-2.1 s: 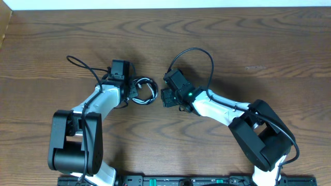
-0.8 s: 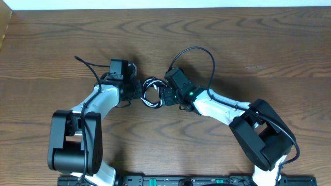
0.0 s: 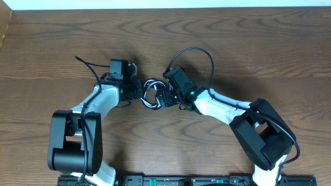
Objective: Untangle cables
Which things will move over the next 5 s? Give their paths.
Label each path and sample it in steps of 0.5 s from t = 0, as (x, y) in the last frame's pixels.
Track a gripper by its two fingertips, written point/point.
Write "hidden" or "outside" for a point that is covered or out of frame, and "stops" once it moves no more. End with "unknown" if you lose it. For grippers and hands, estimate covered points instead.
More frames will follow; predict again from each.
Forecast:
black cable: (154, 94) (155, 93) (157, 92) (158, 92) (158, 93) (158, 93) (158, 94) (156, 96) (156, 96) (157, 95) (160, 96)
white cable: (154, 94) (155, 93) (157, 92) (158, 92) (158, 93) (158, 93) (158, 94) (156, 96) (156, 96) (157, 95) (160, 96)
robot's left gripper: (141, 91)/(142, 91) (143, 90)/(144, 90) (146, 90)/(147, 90) (147, 90)/(147, 90) (147, 90)/(148, 90) (147, 90)/(148, 90) (147, 89)/(148, 89) (141, 93)/(142, 93) (137, 93)/(143, 92) (137, 96)/(147, 93) (138, 100)/(149, 98)
robot's right gripper: (157, 97)/(172, 93) (159, 96)/(171, 93) (162, 95)/(171, 92) (164, 94)/(171, 93) (165, 94)/(172, 92) (167, 93)/(172, 92) (170, 93)/(170, 93) (166, 96)/(166, 96) (167, 96)/(167, 96) stops

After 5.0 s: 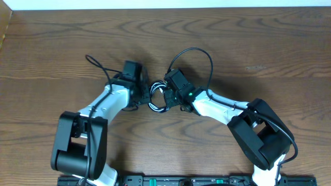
robot's left gripper: (138, 100)/(149, 98) (136, 100)/(147, 98) (134, 99)/(145, 97) (134, 98)/(145, 97) (134, 85)/(145, 82) (136, 89)/(146, 86) (137, 92)/(147, 89) (137, 93)/(148, 90) (136, 95)/(147, 93) (135, 94)/(146, 92) (131, 95)/(143, 92)
robot's right gripper: (169, 95)/(169, 95) (172, 98)/(172, 98) (177, 99)/(185, 98) (181, 96)/(190, 94) (175, 91)/(185, 87) (175, 98)/(185, 94) stops

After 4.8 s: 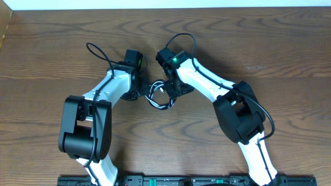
black cable: (161, 95) (161, 95) (161, 96) (161, 97) (162, 94) (163, 95) (163, 95) (163, 95) (162, 96) (159, 98) (155, 98)
robot's left gripper: (133, 94)/(145, 92) (118, 95)/(131, 92) (104, 98)/(117, 92) (105, 99)/(121, 92) (114, 89)/(129, 80) (129, 88)/(145, 81) (137, 92)/(153, 87) (134, 94)/(150, 89) (123, 93)/(139, 89) (114, 94)/(126, 89) (116, 92)/(128, 87)
robot's right gripper: (174, 97)/(184, 93) (175, 96)/(186, 92) (177, 96)/(187, 92) (177, 96)/(187, 92) (177, 96)/(188, 92) (177, 96)/(188, 92) (177, 96)/(188, 92) (177, 96)/(188, 92) (177, 96)/(188, 92) (177, 96)/(188, 92) (167, 89)/(178, 84)

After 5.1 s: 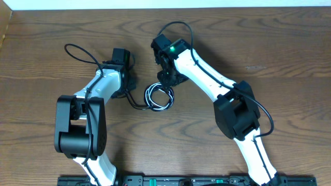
black cable: (154, 98) (154, 98) (153, 97) (151, 96) (147, 91) (147, 91) (149, 91) (149, 92) (149, 92) (151, 91) (152, 91)
white cable: (159, 96) (158, 96) (157, 96) (156, 94) (152, 89) (152, 88) (153, 89) (154, 89) (153, 89) (156, 88) (156, 88)
robot's left gripper: (117, 92)/(128, 87) (125, 93)/(138, 89) (141, 91)/(153, 91) (135, 92)/(145, 91) (130, 92)/(140, 90) (130, 91)/(140, 90) (132, 92)/(144, 90) (134, 92)/(146, 89) (131, 84)/(146, 81) (135, 92)/(149, 89) (135, 91)/(150, 88)
robot's right gripper: (166, 88)/(177, 82) (170, 97)/(185, 90) (174, 99)/(189, 94) (168, 94)/(182, 90) (167, 90)/(181, 86) (167, 89)/(181, 85) (164, 88)/(178, 84) (164, 87)/(178, 83) (164, 87)/(178, 83) (168, 87)/(184, 82) (167, 87)/(184, 81)

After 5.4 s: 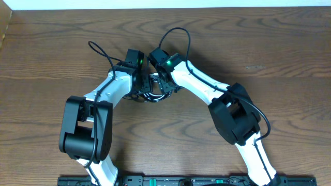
black cable: (152, 90) (153, 88) (158, 87) (169, 85) (167, 80) stops
white cable: (156, 88) (158, 86) (162, 86) (170, 86) (168, 82) (169, 82) (168, 83) (167, 84) (165, 83) (164, 83) (162, 83)
robot's left gripper: (134, 90)/(148, 88) (129, 89)/(144, 87) (126, 89)/(141, 86) (119, 89)/(134, 85) (121, 89)/(137, 86) (124, 81)/(140, 78) (115, 85)/(129, 81) (113, 85)/(121, 82) (118, 86)/(122, 84) (119, 87)/(122, 85) (122, 88)/(127, 85)
robot's right gripper: (168, 88)/(187, 82) (177, 89)/(196, 83) (194, 85)/(214, 78) (217, 79)/(238, 74) (220, 78)/(242, 74) (199, 76)/(222, 73) (173, 79)/(193, 75) (150, 84)/(166, 81) (144, 87)/(156, 86) (142, 88)/(149, 88) (142, 89)/(148, 89)

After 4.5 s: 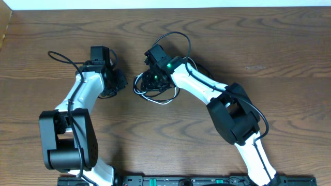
black cable: (168, 81) (167, 81) (167, 81) (167, 81) (167, 81) (166, 80) (166, 79) (165, 78) (162, 78) (157, 78) (158, 78)
white cable: (164, 83) (162, 83) (162, 83) (162, 83) (162, 83) (162, 82) (162, 82) (162, 81) (158, 81) (153, 80) (154, 80)
robot's left gripper: (119, 87)/(122, 85) (122, 88)/(127, 85) (126, 90)/(131, 86) (129, 88)/(135, 85) (132, 88)/(136, 86) (134, 88)/(135, 87) (134, 88)/(135, 87) (136, 87)/(137, 87) (131, 86)/(132, 85) (123, 86)/(124, 85) (127, 95)/(131, 90)
robot's right gripper: (142, 88)/(149, 88) (142, 89)/(148, 89) (143, 88)/(148, 88) (143, 88)/(148, 88) (143, 88)/(148, 88) (144, 88)/(148, 88) (142, 90)/(147, 90) (145, 91)/(147, 91) (149, 90)/(149, 90) (152, 89)/(152, 89) (153, 88)/(153, 88)

